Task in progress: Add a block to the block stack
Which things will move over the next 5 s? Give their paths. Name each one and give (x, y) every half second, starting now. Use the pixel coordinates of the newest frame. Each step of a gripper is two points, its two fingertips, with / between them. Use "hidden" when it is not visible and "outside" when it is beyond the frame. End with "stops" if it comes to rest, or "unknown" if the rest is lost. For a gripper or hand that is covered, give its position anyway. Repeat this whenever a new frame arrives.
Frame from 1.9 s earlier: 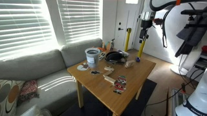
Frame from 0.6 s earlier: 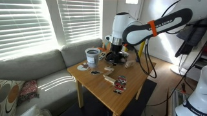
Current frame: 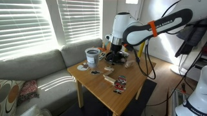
gripper: (113, 58)/(113, 65) (113, 58)/(112, 65) (114, 60)/(110, 67) (113, 66)/(109, 72) (110, 65)/(107, 69) (111, 63)/(107, 68) (110, 64)/(107, 68) (110, 64)/(106, 69) (110, 66)/(107, 71) (111, 65)/(108, 70) (110, 67)/(108, 70)

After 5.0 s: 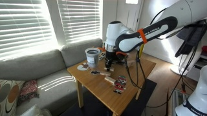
light wooden block: (109, 69) (113, 61) (117, 56) (123, 53) (131, 52) (133, 52) (135, 53) (133, 56) (132, 58) stops
gripper: (110, 67)/(108, 70) (112, 63)/(111, 65) (118, 53)/(119, 55) (119, 54)/(121, 56) (130, 52)/(132, 53) (132, 51)/(135, 53) (134, 53)/(137, 54) (133, 55)/(135, 57) (131, 57)/(133, 59) stops

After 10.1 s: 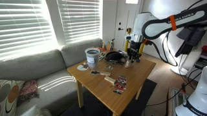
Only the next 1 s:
gripper: (130, 61)/(132, 62) (129, 60)/(133, 63) (127, 52)/(134, 57)

